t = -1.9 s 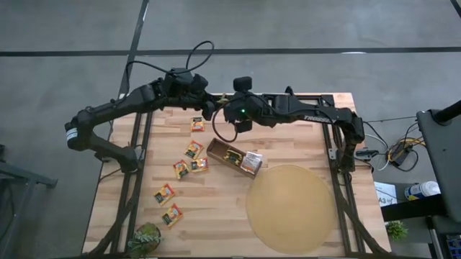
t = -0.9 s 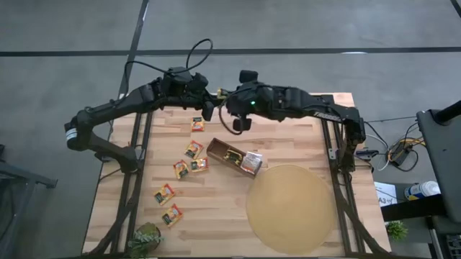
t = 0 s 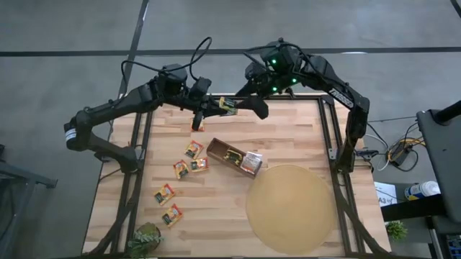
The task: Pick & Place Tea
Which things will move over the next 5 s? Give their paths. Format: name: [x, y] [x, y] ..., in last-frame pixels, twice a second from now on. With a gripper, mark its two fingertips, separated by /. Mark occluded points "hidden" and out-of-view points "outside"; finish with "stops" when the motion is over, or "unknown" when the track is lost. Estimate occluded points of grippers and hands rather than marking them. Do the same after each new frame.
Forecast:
green tea packet: [228, 104] [228, 104] [229, 104] [231, 106] [235, 113] [238, 119] [238, 120] [238, 121] [236, 123] [234, 126] [235, 130]
robot's left gripper: [226, 109]/[226, 109] [226, 109]/[226, 109] [226, 108]/[226, 109] [226, 100]/[226, 108] [226, 103]/[226, 111] [231, 105]/[232, 112] [234, 109]/[234, 115] [235, 113]/[235, 113] [233, 117]/[233, 117] [229, 120]/[229, 120] [232, 124]/[232, 124]
robot's right gripper: [236, 106]/[237, 96] [234, 108]/[234, 100] [234, 106]/[234, 106] [238, 109]/[238, 109] [241, 113]/[241, 113] [242, 117]/[242, 117] [242, 117]/[242, 117] [241, 118]/[241, 118] [239, 119]/[239, 117] [250, 113]/[248, 105] [261, 102]/[261, 94]

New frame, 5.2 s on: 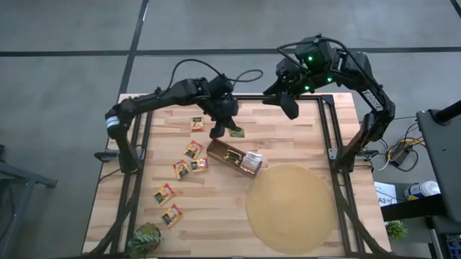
green tea packet: [236, 132] [237, 141] [234, 149] [233, 153] stops
robot's left gripper: [234, 127]/[234, 127] [237, 139]/[237, 139] [237, 147]/[237, 147] [237, 151]/[237, 151] [237, 148]/[235, 152] [241, 141]/[237, 149] [225, 135]/[223, 143] [203, 117]/[205, 125] [199, 111]/[202, 118] [193, 104]/[198, 111] [192, 109]/[197, 118]
robot's right gripper: [263, 102]/[264, 95] [263, 103]/[264, 96] [263, 103]/[264, 96] [263, 103]/[264, 96] [263, 103]/[264, 96] [263, 103]/[263, 96] [262, 105]/[262, 97] [259, 110]/[259, 103] [255, 110]/[256, 103] [264, 117]/[265, 111] [266, 113]/[268, 107]

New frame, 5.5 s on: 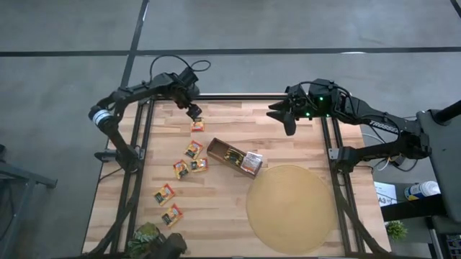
orange tea packet: [197, 124] [197, 124] [197, 124] [196, 123] [197, 122] [201, 117] [211, 123] [220, 135] [223, 147] stops
robot's left gripper: [189, 106]/[195, 113] [186, 111]/[194, 117] [190, 115]/[198, 121] [192, 120]/[195, 123] [193, 120]/[193, 120] [196, 112]/[196, 112] [212, 119]/[212, 119] [220, 129]/[220, 129] [221, 137]/[221, 137] stops
robot's right gripper: [266, 113]/[268, 108] [266, 113]/[268, 108] [266, 113]/[268, 108] [267, 112]/[269, 106] [267, 110]/[269, 104] [271, 105]/[273, 100] [276, 99]/[278, 94] stops

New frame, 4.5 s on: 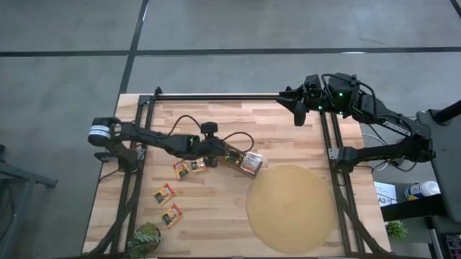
orange tea packet: [194, 150] [194, 150] [194, 150] [194, 150] [194, 150] [194, 150] [194, 150] [194, 150] [195, 150] [196, 148] [199, 140]
robot's left gripper: [222, 140]/[222, 140] [220, 137]/[220, 137] [221, 136]/[221, 140] [224, 133]/[224, 138] [216, 123]/[217, 129] [199, 133]/[202, 139] [190, 132]/[194, 140] [191, 137]/[195, 145] [192, 140]/[195, 148] [195, 146]/[195, 146] [198, 140]/[198, 140]

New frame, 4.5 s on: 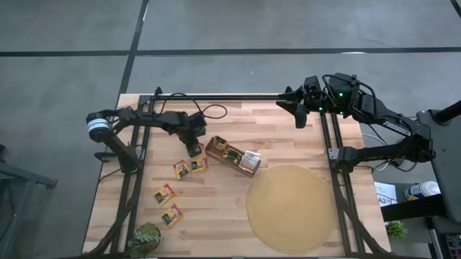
orange tea packet: [196, 148] [199, 140] [202, 132] [212, 133] [218, 135] [220, 139] [220, 141] [220, 142] [219, 143] stops
robot's left gripper: [195, 146]/[195, 146] [198, 140]/[198, 140] [200, 127]/[200, 127] [211, 122]/[211, 122] [217, 128]/[217, 128] [218, 134]/[218, 134] [219, 136]/[219, 136] [219, 137]/[219, 137] [217, 137]/[218, 139] [216, 136]/[218, 140] [211, 136]/[212, 139]

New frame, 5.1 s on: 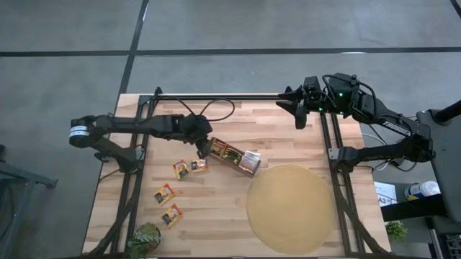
robot's left gripper: [208, 136]/[210, 140] [202, 141]/[204, 144] [193, 146]/[197, 153] [177, 153]/[182, 163] [184, 155]/[185, 166] [185, 153]/[185, 165] [186, 155]/[185, 166] [191, 159]/[188, 170] [192, 165]/[188, 175] [181, 168]/[189, 174] [185, 170]/[195, 174]

